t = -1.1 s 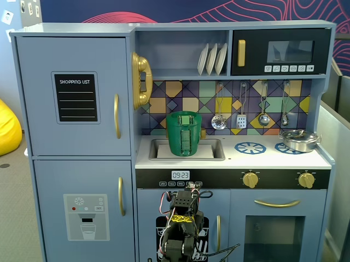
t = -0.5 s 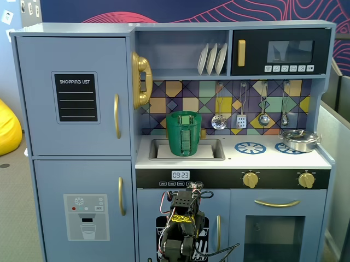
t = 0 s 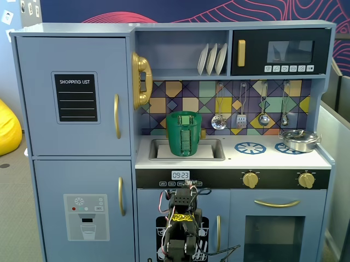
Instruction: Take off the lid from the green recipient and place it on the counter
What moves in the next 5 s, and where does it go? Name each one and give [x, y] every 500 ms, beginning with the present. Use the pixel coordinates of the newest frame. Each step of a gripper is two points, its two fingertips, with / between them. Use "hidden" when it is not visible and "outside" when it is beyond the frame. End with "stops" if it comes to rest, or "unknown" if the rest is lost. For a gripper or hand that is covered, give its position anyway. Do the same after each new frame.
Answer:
green round lid: [184, 118] [184, 118] [184, 118] [184, 118] [184, 118] [184, 118] [184, 118] [184, 118] [184, 111] [188, 107] [225, 107]
black robot gripper: [189, 214]/[193, 215] [185, 178]/[191, 178] [181, 141]/[189, 141] [160, 123]/[189, 125] [163, 121]/[193, 122] [167, 120]/[193, 121] [173, 120]/[192, 120] [179, 119]/[191, 119] [180, 112]/[192, 112] [183, 109]/[196, 109] [216, 109]/[228, 110]

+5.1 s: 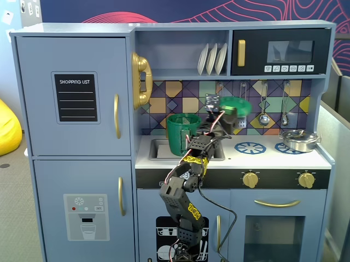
green round lid: [233, 106] [243, 121] [252, 135] [257, 147] [255, 150] stops
black robot gripper: [223, 109]/[235, 110] [233, 121]/[244, 123] [242, 134]/[254, 137] [246, 143]/[259, 146] [230, 135]/[247, 139] [205, 143]/[217, 146] [190, 174]/[197, 175] [186, 206]/[191, 206] [187, 219]/[192, 219] stops

